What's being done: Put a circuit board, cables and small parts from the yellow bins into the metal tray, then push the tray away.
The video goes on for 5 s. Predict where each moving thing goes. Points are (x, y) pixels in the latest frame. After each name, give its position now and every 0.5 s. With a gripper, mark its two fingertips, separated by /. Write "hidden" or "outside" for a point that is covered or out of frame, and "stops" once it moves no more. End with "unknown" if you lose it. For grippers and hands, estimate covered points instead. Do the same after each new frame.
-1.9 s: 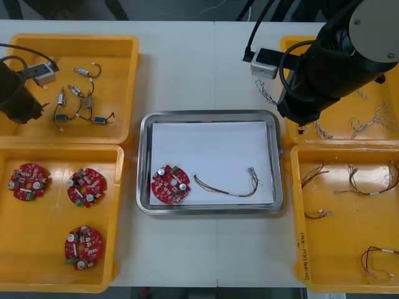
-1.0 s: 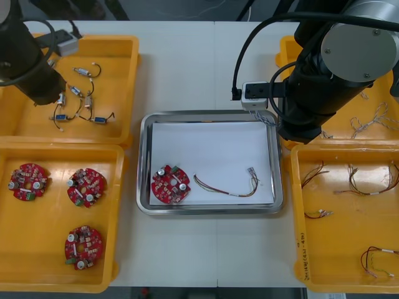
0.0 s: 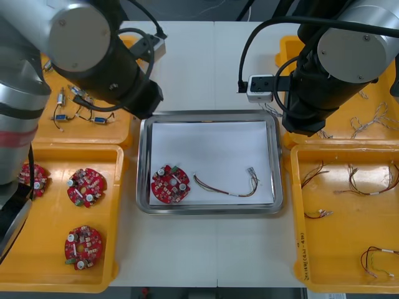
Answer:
white twisted cable: (287, 116) (288, 116) (289, 116) (291, 115) (290, 115) (284, 114) (261, 114) (247, 125) (229, 130) (229, 133) (233, 138)
robot's left gripper: (150, 112)/(144, 109) (163, 142)/(157, 141) (173, 146)/(167, 145) (180, 149)/(163, 147) (180, 149)/(161, 146) (166, 133)/(146, 132) (132, 115)/(110, 114) (93, 93)/(72, 90) (65, 97)/(47, 88) (53, 110)/(36, 102) (53, 112)/(40, 100)
robot's right gripper: (288, 119)/(288, 119) (291, 118)/(291, 118) (292, 118)/(293, 118) (293, 118)/(293, 118) (293, 119)/(293, 118) (286, 116)/(286, 115) (261, 117)/(261, 117) (251, 135)/(251, 134) (230, 133)/(230, 132) (227, 134)/(227, 133) (226, 142)/(226, 141)

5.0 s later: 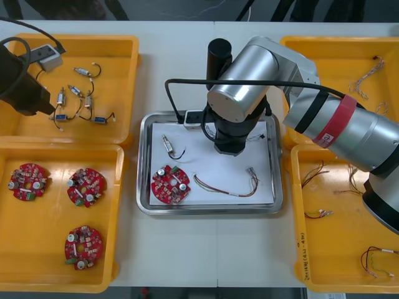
small blue solenoid with wire: (63, 117) (63, 117) (63, 117) (63, 117) (63, 117) (63, 118) (63, 118) (63, 117) (61, 113) (58, 105) (56, 97)
silver and blue solenoid with wire: (60, 103) (60, 103) (60, 103) (60, 103) (60, 104) (61, 104) (61, 105) (61, 104) (61, 104) (64, 117) (71, 125)
robot's left gripper: (53, 112)/(40, 100) (60, 112)/(50, 98) (71, 118)/(62, 103) (75, 122)/(67, 107) (73, 126)/(64, 111) (73, 130)/(65, 115) (70, 126)/(67, 121) (70, 127)/(67, 123) (67, 121)/(64, 116) (65, 117)/(61, 112) (62, 102)/(58, 97)
robot's right gripper: (226, 142)/(226, 141) (227, 152)/(229, 134) (234, 151)/(240, 132) (229, 124)/(245, 109) (270, 112)/(292, 104) (322, 114)/(346, 110) (371, 124)/(396, 127) (398, 157)/outside outside (390, 164)/outside (388, 163)/outside

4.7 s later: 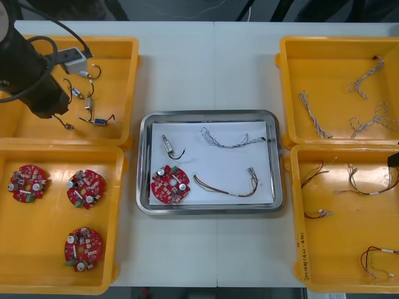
small blue solenoid with wire: (58, 102) (55, 95) (53, 88) (78, 82) (125, 86) (157, 109) (184, 126) (183, 140) (182, 146) (181, 148) (179, 144)
silver and blue solenoid with wire: (65, 123) (75, 126) (83, 128) (83, 128) (83, 128) (83, 128) (83, 128) (83, 128) (83, 128) hidden hidden
robot's left gripper: (65, 113)/(61, 108) (61, 101)/(57, 96) (59, 101)/(54, 96) (88, 82)/(82, 79) (138, 82)/(132, 79) (167, 110)/(160, 108) (191, 124)/(184, 124) (191, 137)/(184, 137) (189, 146)/(183, 146) (189, 148)/(181, 147) (196, 147)/(177, 145)

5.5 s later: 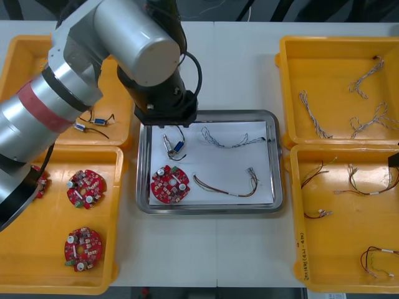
robot's left gripper: (187, 127)/(166, 127) (158, 98)/(136, 97) (112, 95)/(90, 93) (70, 114)/(47, 113) (43, 140)/(20, 140) (29, 154)/(5, 151) (28, 156)/(4, 154) stops
robot's right gripper: (389, 163)/outside (385, 163)/outside (357, 152)/(380, 151) (309, 153)/(330, 144) (265, 168)/(282, 153) (241, 191)/(255, 172) (212, 201)/(218, 179) (211, 220)/(213, 197) stops

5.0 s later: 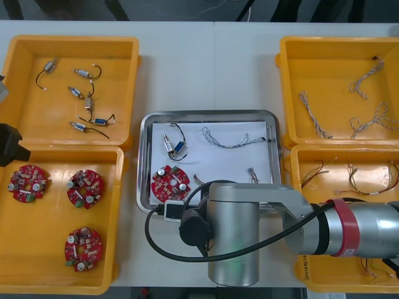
small silver solenoid with wire: (170, 147) (170, 147) (173, 144) (168, 144) (166, 138) (169, 124) (173, 109) (175, 94) (175, 84) (172, 77) (171, 71)
white twisted cable: (233, 141) (233, 141) (236, 140) (232, 138) (229, 131) (231, 118) (233, 103) (234, 89) (234, 80) (231, 74) (229, 67)
small blue solenoid with wire: (179, 144) (179, 144) (183, 141) (180, 141) (178, 135) (181, 121) (184, 107) (186, 92) (186, 81) (183, 75) (182, 68)
metal tray lined with paper: (209, 162) (209, 162) (212, 161) (208, 159) (207, 152) (209, 137) (213, 121) (214, 105) (213, 94) (209, 88) (208, 81)
round red circuit board: (170, 184) (170, 184) (172, 181) (169, 180) (167, 174) (170, 159) (173, 142) (175, 125) (175, 114) (171, 107) (170, 99)
red, black and yellow cable: (229, 186) (229, 186) (231, 185) (227, 183) (226, 176) (228, 161) (230, 144) (231, 127) (230, 117) (227, 110) (225, 103)
robot's right gripper: (210, 218)/(211, 198) (211, 219)/(212, 199) (211, 211)/(211, 205) (206, 209)/(207, 203) (208, 201)/(208, 196) (210, 182)/(210, 178) (212, 166)/(212, 161) (214, 147)/(214, 142) (214, 135)/(214, 131) (207, 127)/(207, 123) (207, 120)/(207, 116)

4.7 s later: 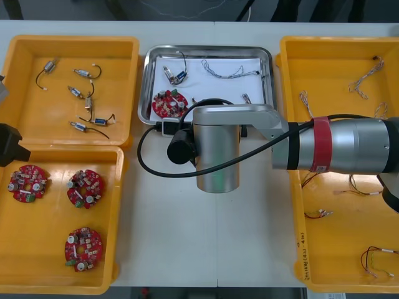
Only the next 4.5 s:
small silver solenoid with wire: (170, 75) (171, 68) (171, 61) (171, 56) (171, 51) stops
white twisted cable: (229, 72) (229, 64) (229, 56) (228, 51) (228, 47) stops
small blue solenoid with wire: (181, 73) (182, 65) (182, 58) (182, 53) (181, 48) stops
metal tray lined with paper: (208, 86) (208, 78) (208, 69) (207, 64) (206, 59) stops
round red circuit board: (170, 104) (171, 96) (171, 88) (171, 83) (170, 77) stops
red, black and yellow cable: (225, 108) (225, 99) (225, 90) (224, 85) (224, 80) stops
robot's right gripper: (207, 125)/(207, 121) (206, 116)/(206, 112) (208, 106)/(208, 102) (206, 97)/(206, 93) (206, 94)/(206, 90) (205, 101)/(206, 83) (206, 105)/(208, 86) (202, 117)/(203, 96) (208, 133)/(213, 110) (219, 137)/(234, 116)

